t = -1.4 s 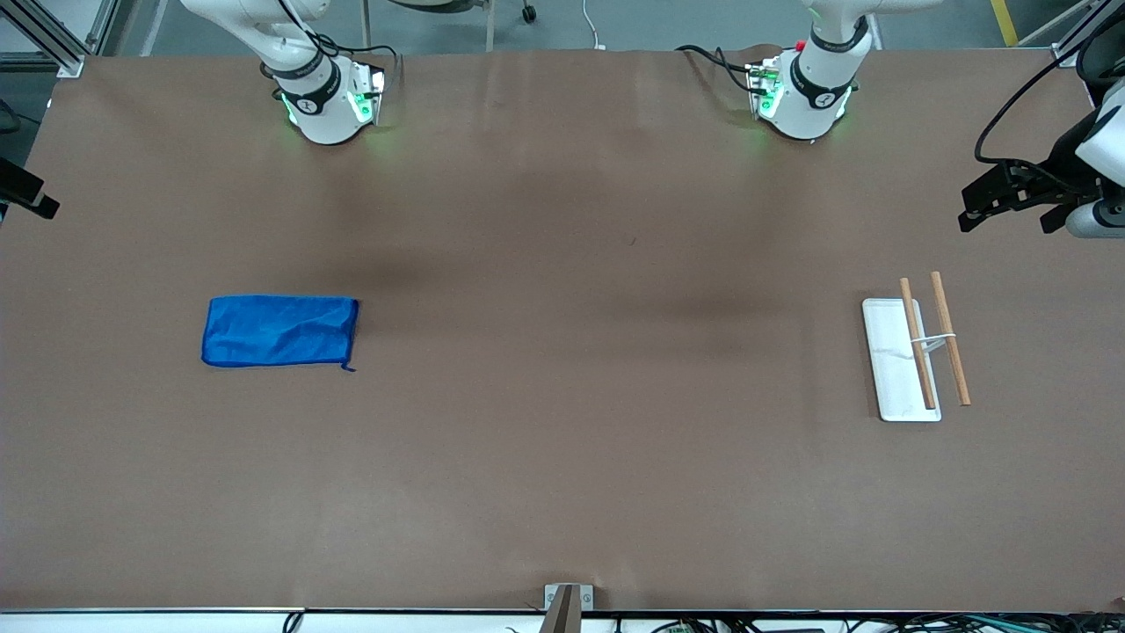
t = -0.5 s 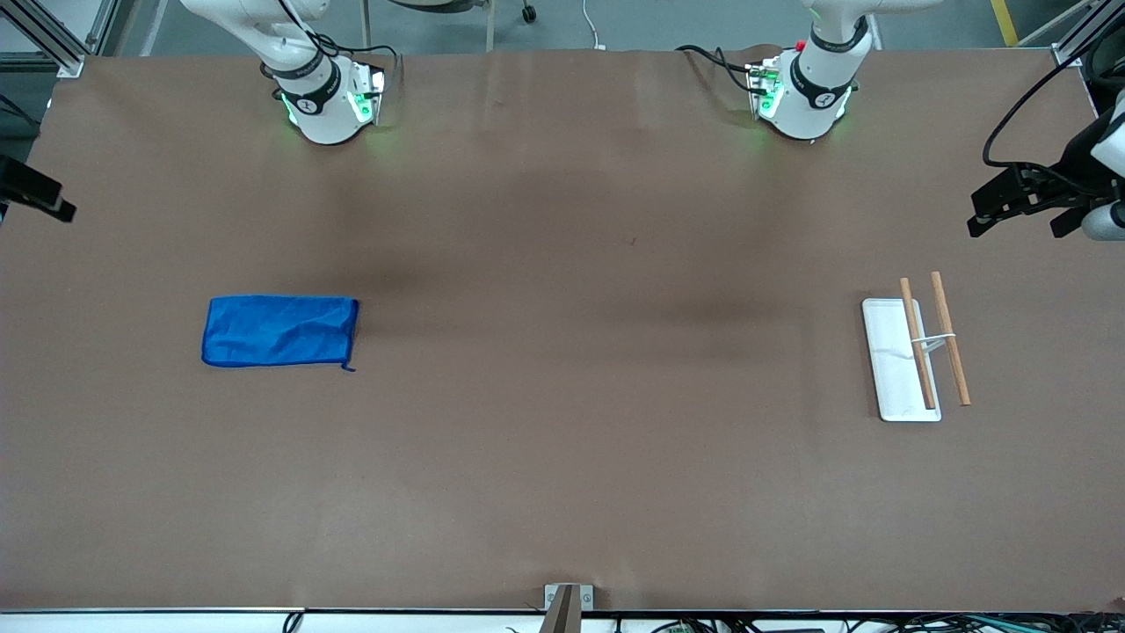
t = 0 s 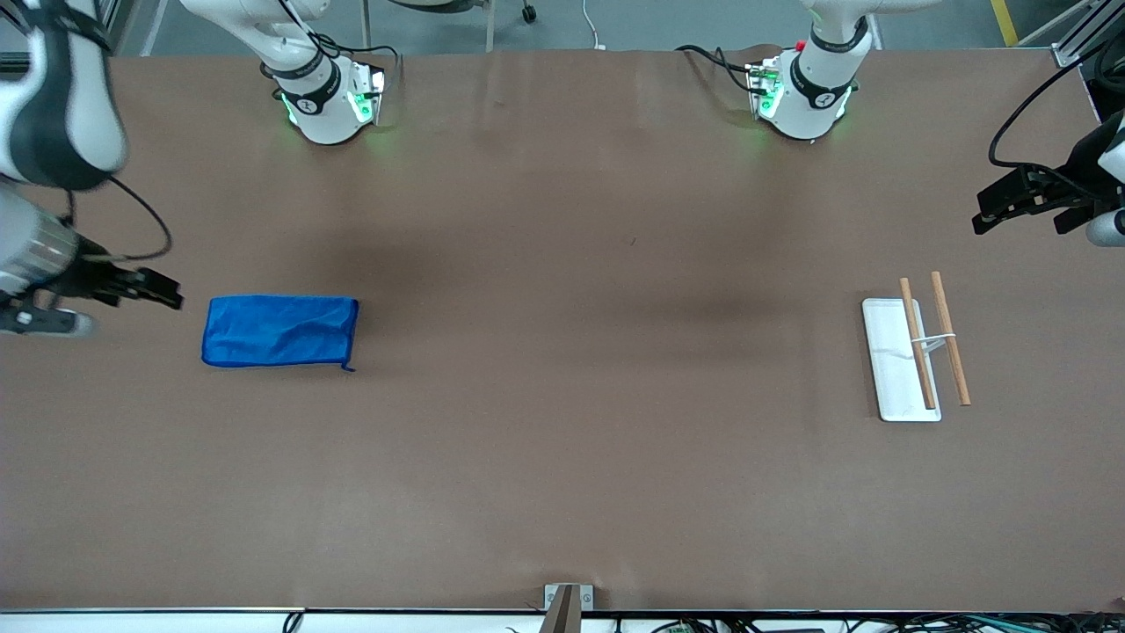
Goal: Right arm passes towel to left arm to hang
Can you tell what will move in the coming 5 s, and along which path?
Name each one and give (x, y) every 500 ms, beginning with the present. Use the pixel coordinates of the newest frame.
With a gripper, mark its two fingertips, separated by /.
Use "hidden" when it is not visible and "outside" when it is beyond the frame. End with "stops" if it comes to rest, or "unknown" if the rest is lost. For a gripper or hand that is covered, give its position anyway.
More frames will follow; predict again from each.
blue towel: (279, 331) (279, 331) (279, 331) (279, 331) (281, 331) (280, 331) (276, 326) (326, 316) (444, 302) (544, 266) (610, 227)
robot's left gripper: (978, 228)/(1053, 227) (974, 226)/(1048, 228) (977, 225)/(1051, 227) (977, 224)/(1051, 226) (977, 224)/(1051, 225) (975, 223)/(1049, 225) (959, 226)/(1030, 229) (879, 209)/(931, 222) (787, 173)/(809, 198) (721, 171)/(723, 197) (659, 185)/(660, 211)
robot's right gripper: (117, 300)/(175, 303) (193, 332)/(242, 331) (222, 337)/(267, 334) (232, 332)/(272, 329) (242, 335)/(271, 332) (251, 325)/(252, 325) (228, 317)/(229, 317) (303, 304)/(304, 303) (432, 288)/(434, 288) (542, 253)/(543, 252) (611, 196)/(612, 195)

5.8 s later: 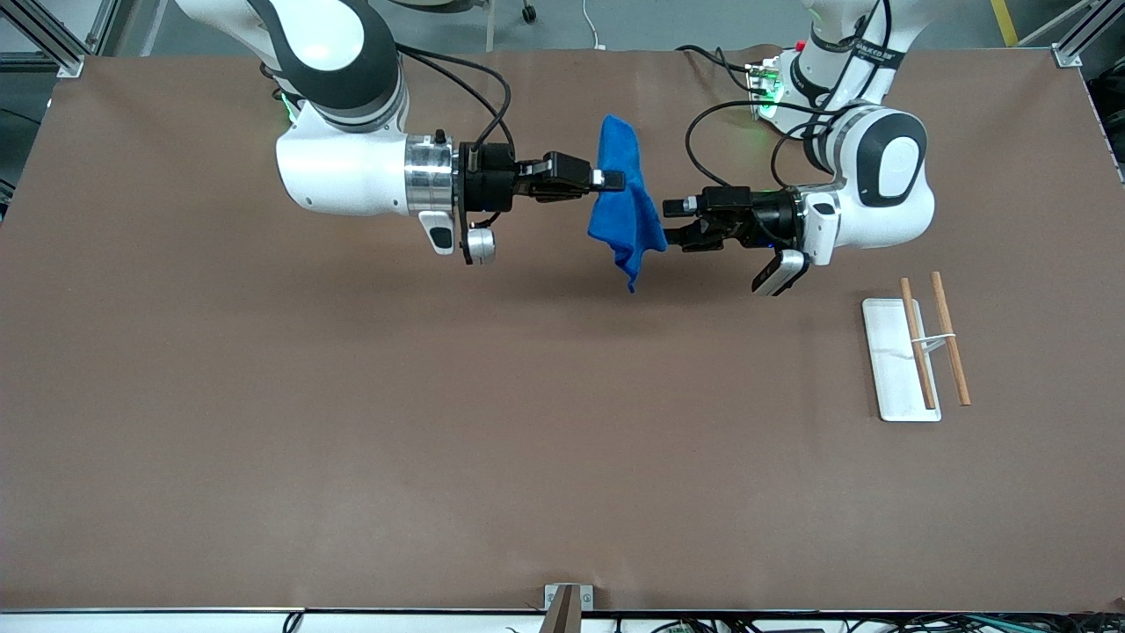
blue towel: (624, 204) (626, 185) (633, 183) (634, 184) (641, 194) (706, 288) (805, 318) (901, 333) (945, 337) (939, 338) (916, 343)
robot's left gripper: (665, 211)/(654, 237) (651, 223)/(642, 250) (642, 231)/(637, 246) (645, 240)/(645, 241) (659, 244)/(658, 244) (690, 252)/(690, 253) (825, 292)/(825, 293) (963, 312)/(963, 312) (1032, 319)/(1032, 318) (1061, 312)/(1063, 308) (1074, 315)/(1092, 303)
robot's right gripper: (623, 181)/(624, 181) (634, 168)/(635, 168) (637, 164)/(638, 163) (638, 162)/(639, 162) (632, 172)/(635, 168) (518, 242)/(551, 237) (377, 293)/(427, 302) (190, 296)/(244, 313) (58, 235)/(122, 250) outside/(56, 222) outside/(62, 222)

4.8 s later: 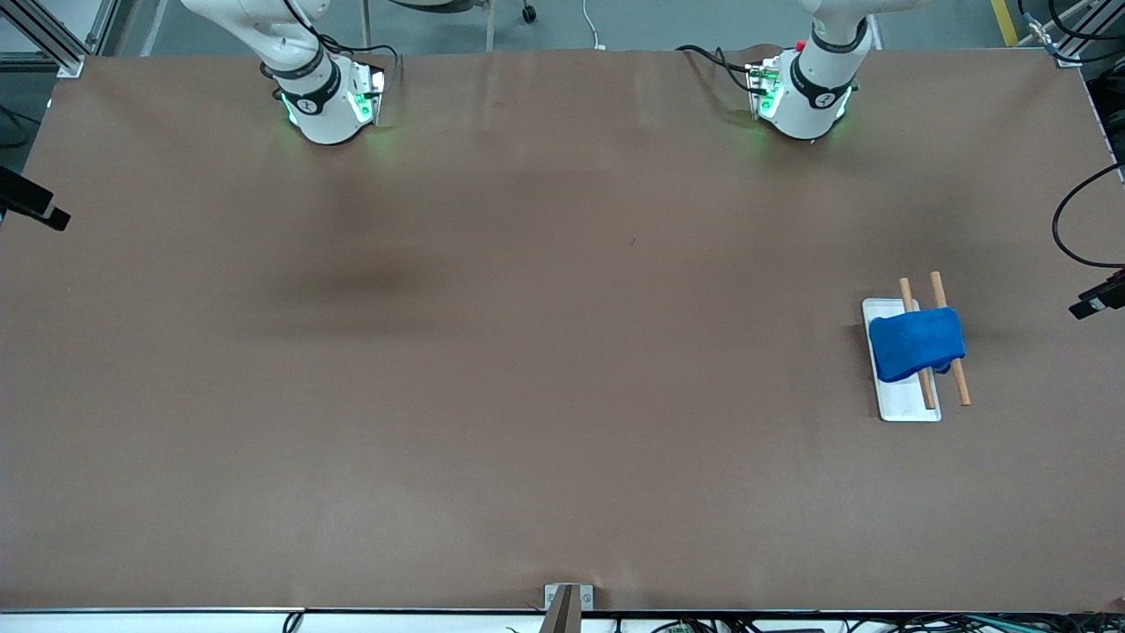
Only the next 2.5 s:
robot's left gripper: (1075, 315)/(1083, 303) (1048, 306)/(1092, 304) (984, 263)/(1048, 260) (1002, 236)/(1074, 235) (999, 209)/(1073, 210) (996, 213)/(1070, 214)
robot's right gripper: outside/(61, 222) outside/(56, 221) outside/(33, 214) stops

